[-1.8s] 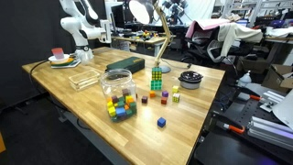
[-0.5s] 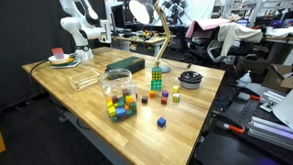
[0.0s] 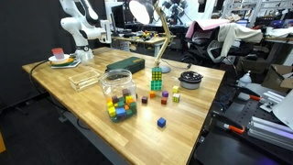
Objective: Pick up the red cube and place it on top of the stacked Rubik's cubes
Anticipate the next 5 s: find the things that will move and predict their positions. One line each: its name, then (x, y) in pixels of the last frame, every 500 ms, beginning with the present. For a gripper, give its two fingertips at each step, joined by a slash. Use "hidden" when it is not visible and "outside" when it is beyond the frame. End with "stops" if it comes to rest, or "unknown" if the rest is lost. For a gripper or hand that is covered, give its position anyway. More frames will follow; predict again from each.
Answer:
gripper: (218, 10)/(202, 12) (219, 13)/(203, 16) (211, 31)/(198, 35) (211, 42)/(199, 48) (204, 48)/(194, 55) (193, 67)/(184, 75) (192, 65)/(184, 73) (185, 69)/(174, 77) (182, 69)/(171, 77) (179, 70)/(167, 77) (171, 74)/(158, 81)

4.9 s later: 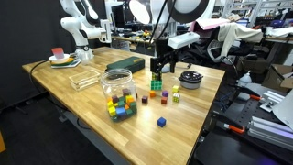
gripper: (172, 73)/(159, 80) (170, 76)/(157, 82) (170, 78)/(155, 82) (171, 85)/(154, 86) (171, 85)/(154, 86) (174, 88)/(158, 90) (178, 95)/(161, 98) (177, 100)/(160, 102) (172, 97)/(155, 98) (174, 102)/(158, 103) (169, 103)/(159, 102)

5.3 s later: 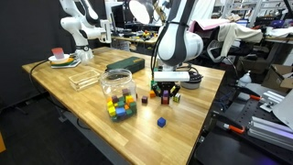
red cube: (165, 100) (160, 96) (156, 86) (152, 76) (149, 67) (149, 67) (151, 61) (154, 54) (156, 56) (156, 62) (156, 63)
gripper: (168, 103)/(163, 103) (163, 100)/(158, 100) (158, 86)/(153, 86) (158, 75)/(153, 75) (151, 69)/(146, 68) (151, 69)/(146, 68) (152, 64)/(147, 63) (157, 57)/(152, 56) (159, 58)/(155, 58) (159, 63)/(154, 64) (159, 65)/(154, 66)

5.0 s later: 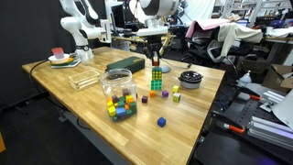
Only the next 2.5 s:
gripper: (159, 65)/(154, 66) (159, 66)/(154, 66) (160, 67)/(155, 68) (160, 68)/(156, 69) (163, 68)/(152, 69) (165, 67)/(149, 69)

